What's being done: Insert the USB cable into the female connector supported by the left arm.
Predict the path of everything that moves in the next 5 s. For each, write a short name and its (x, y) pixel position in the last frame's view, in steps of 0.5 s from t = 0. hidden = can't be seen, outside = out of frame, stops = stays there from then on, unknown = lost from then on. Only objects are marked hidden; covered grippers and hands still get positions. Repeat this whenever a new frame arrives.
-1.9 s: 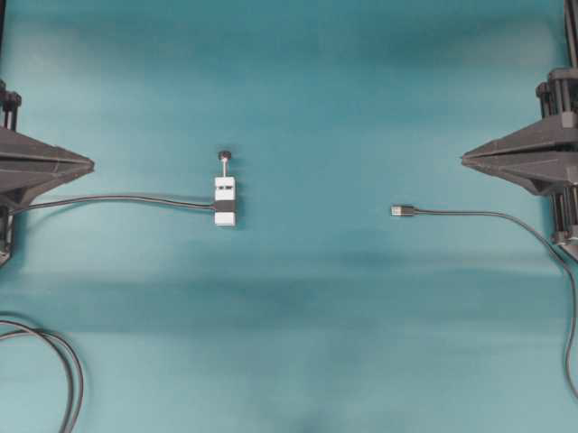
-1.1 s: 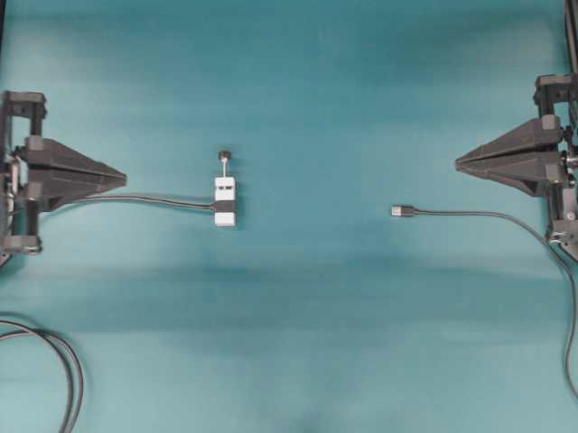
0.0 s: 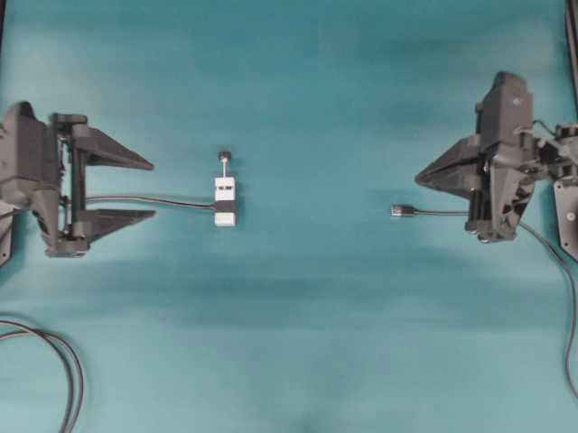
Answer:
black USB cable plug: (404, 211) (404, 211) (404, 211) (404, 211) (404, 211) (404, 209) (404, 203) (400, 210) (398, 213) (374, 211) (351, 206)
robot's left gripper: (136, 189) (145, 189) (151, 189) (156, 186) (156, 187) (156, 187) (155, 188) (150, 194) (154, 195) (165, 195) (170, 194)
robot's right gripper: (431, 179) (440, 190) (441, 191) (434, 198) (420, 199) (421, 205) (420, 207) (418, 219) (415, 221) (385, 216) (368, 199)

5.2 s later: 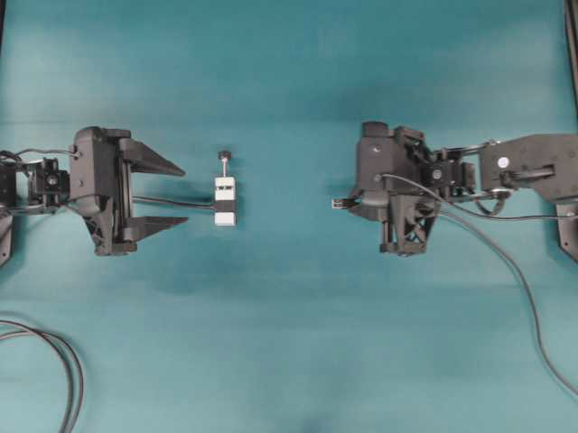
black USB cable plug: (344, 204) (318, 203) (302, 201) (285, 200) (280, 200) (279, 200) hidden hidden hidden hidden hidden
robot's left gripper: (170, 195) (173, 199) (181, 202) (187, 202) (189, 196) (189, 197) (193, 197) stops
robot's right gripper: (361, 199) (331, 198) (317, 197) (296, 196) (294, 196) (291, 198) (284, 198) (273, 204) (268, 206) (263, 201) (260, 201)

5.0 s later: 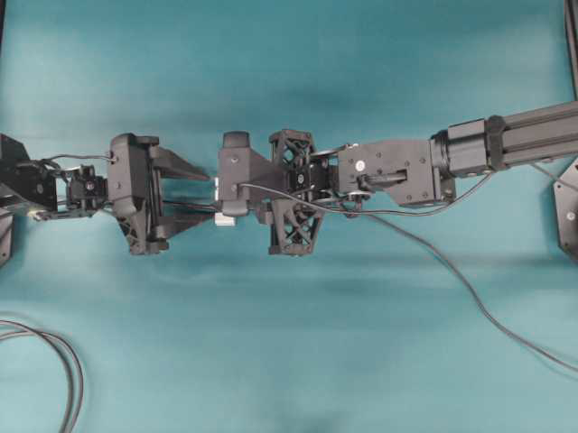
white clamp with female USB connector: (225, 196) (225, 196) (225, 196) (225, 196) (226, 196) (226, 196) (227, 196) (229, 196) (232, 196) (237, 196) (250, 198)
robot's left gripper: (196, 197) (197, 196) (197, 196) (199, 196) (202, 196) (202, 195) (205, 195) (208, 200) (214, 200) (219, 200) (233, 201)
robot's right gripper: (260, 201) (254, 201) (256, 202) (256, 203) (256, 203) (252, 202) (253, 202) (254, 201) (253, 201) (246, 202) (252, 205)

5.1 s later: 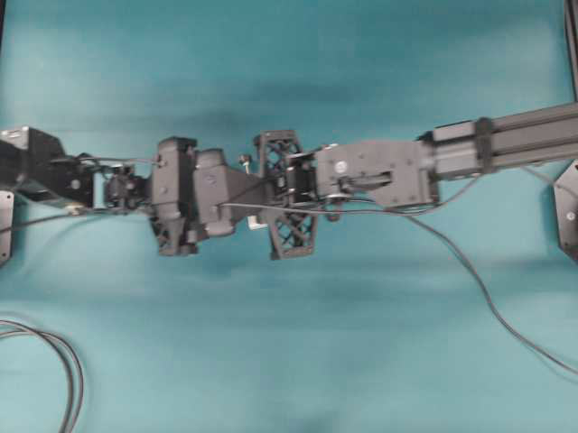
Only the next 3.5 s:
robot's left gripper: (227, 203) (185, 210) (164, 198) (111, 183) (69, 175) (70, 180) stops
robot's right gripper: (257, 204) (298, 188) (310, 185) (373, 170) (415, 176) (467, 176) (492, 173) (492, 173)

